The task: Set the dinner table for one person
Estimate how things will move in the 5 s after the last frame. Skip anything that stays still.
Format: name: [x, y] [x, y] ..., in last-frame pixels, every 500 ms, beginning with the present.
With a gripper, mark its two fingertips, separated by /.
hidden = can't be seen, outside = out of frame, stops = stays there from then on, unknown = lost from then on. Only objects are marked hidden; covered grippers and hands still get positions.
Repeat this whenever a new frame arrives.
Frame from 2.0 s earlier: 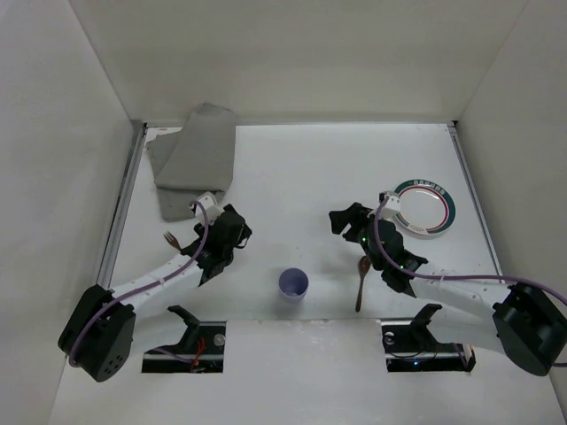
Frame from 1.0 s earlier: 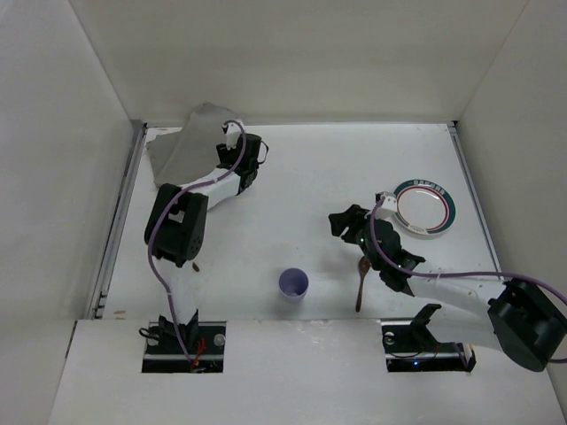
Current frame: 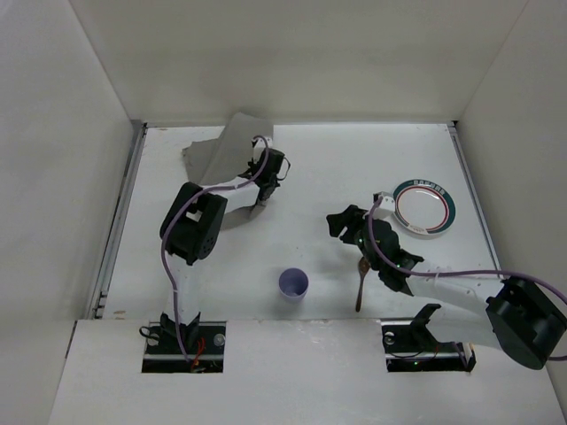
grey cloth placemat: [229, 170] [249, 174] [249, 174] [249, 174] [271, 176] [280, 177] [282, 177] [282, 177] [284, 179] [292, 192] [292, 200]
left gripper: [252, 168]/[256, 172] [243, 156]/[262, 181] [211, 178]/[223, 190] [214, 184]/[219, 189] [302, 155]/[312, 171] [288, 163]/[304, 184] [243, 195]/[263, 218] [226, 213]/[244, 227] [224, 222]/[230, 226] [225, 233]/[230, 237] [222, 242]/[227, 247]
right gripper: [332, 236]/[328, 217] [331, 236]/[326, 218] [327, 237]/[322, 219] [325, 238]/[320, 220] [329, 239]/[324, 217] [343, 238]/[339, 215] [345, 223]/[343, 207] [342, 221]/[334, 207] [341, 220]/[337, 214] [343, 239]/[339, 234] [344, 244]/[340, 239]

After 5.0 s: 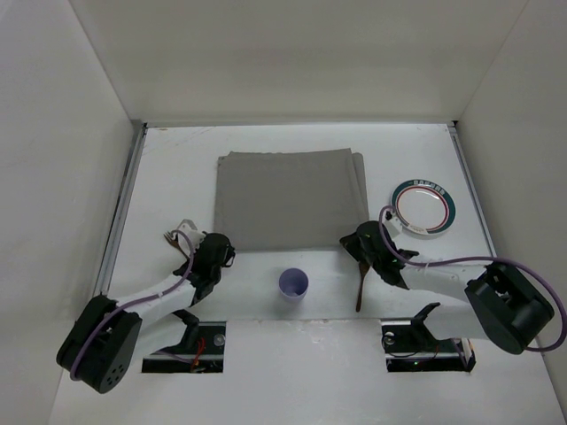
white plate with green rim: [423, 207] [423, 207] [423, 207] [423, 207] [423, 207] [423, 207] [423, 206] [410, 193] [338, 165] [295, 191] [286, 199]
left gripper: [222, 243]/[227, 247] [220, 241]/[227, 248] [199, 216]/[227, 232] [221, 201]/[243, 223] [221, 202]/[241, 221] [220, 200]/[242, 221] [221, 200]/[243, 220] [220, 200]/[243, 220] stops
right gripper: [344, 244]/[340, 239] [342, 249]/[336, 240] [341, 238]/[336, 225] [349, 243]/[339, 221] [410, 230]/[405, 209] [438, 232]/[445, 218] [433, 229]/[437, 222] [423, 218]/[425, 210] [361, 185]/[363, 176] [322, 201]/[322, 194] [313, 207]/[310, 199]

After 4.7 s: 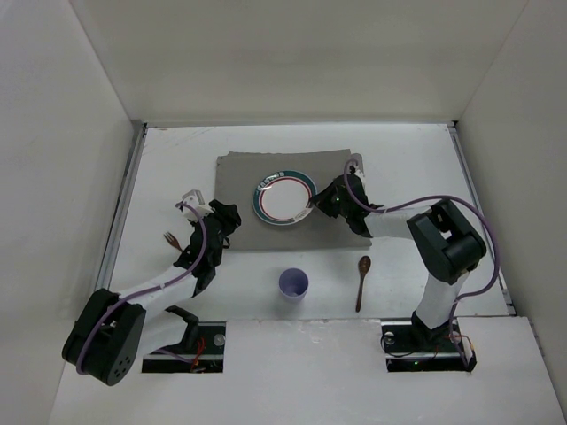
purple cup: [293, 284] [293, 284] [293, 284] [293, 284] [293, 280] [304, 228] [327, 155] [338, 165] stops
right gripper: [313, 205]/[312, 198] [314, 208]/[309, 199] [321, 219]/[314, 206] [315, 254]/[306, 233] [303, 272]/[301, 256] [313, 225]/[318, 221] [337, 157]/[342, 156] [344, 162]/[350, 160] [342, 156]/[354, 155] [359, 219]/[360, 197] [360, 269]/[366, 260]

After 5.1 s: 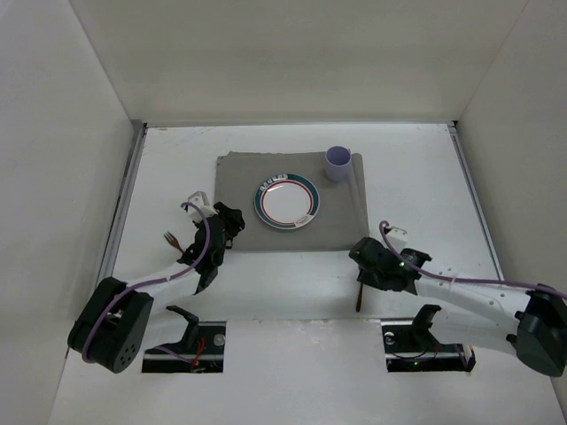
wooden spoon: [362, 282] [361, 282] [361, 282] [350, 259] [338, 222] [335, 212] stops
left gripper: [219, 204]/[243, 225] [220, 204]/[243, 225] [220, 204]/[244, 225] [219, 204]/[243, 225] [218, 204]/[243, 225] [218, 204]/[243, 225] [217, 203]/[242, 225] [216, 202]/[240, 224] [201, 214]/[223, 231] [175, 236]/[194, 244] [173, 248]/[190, 245]
right gripper: [358, 277]/[368, 276] [357, 281]/[366, 280] [358, 283]/[364, 283] [347, 260]/[352, 260] [335, 224]/[341, 224] [333, 212]/[338, 212] [333, 211]/[340, 211] [330, 210]/[343, 210] [334, 223]/[341, 215] [343, 247]/[337, 224] [341, 249]/[334, 225]

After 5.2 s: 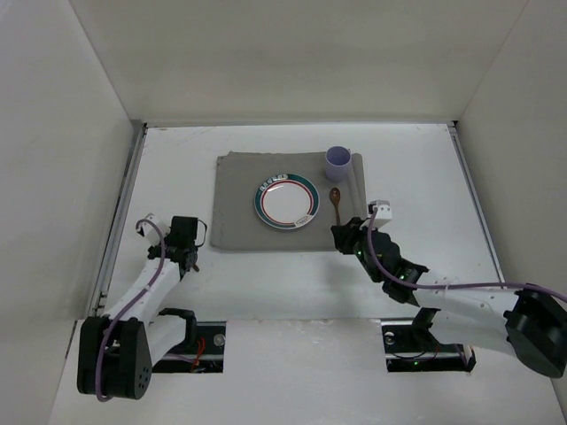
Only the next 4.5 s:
wooden fork: [182, 251] [182, 251] [182, 251] [218, 196] [238, 197] [237, 208] stops
left gripper: [174, 252]/[189, 246] [176, 252]/[187, 248] [179, 251]/[184, 249] [215, 197]/[220, 195] [235, 195]/[241, 195] [235, 206]/[240, 206] [233, 207]/[242, 207] [202, 176]/[252, 175] [183, 207]/[211, 231] [152, 230]/[186, 245]
right gripper: [339, 251]/[332, 228] [336, 251]/[328, 229] [331, 249]/[324, 229] [331, 246]/[325, 227] [331, 245]/[326, 226] [333, 244]/[328, 224] [333, 244]/[328, 224] [337, 244]/[331, 224] [341, 246]/[336, 224] [366, 238]/[368, 214]

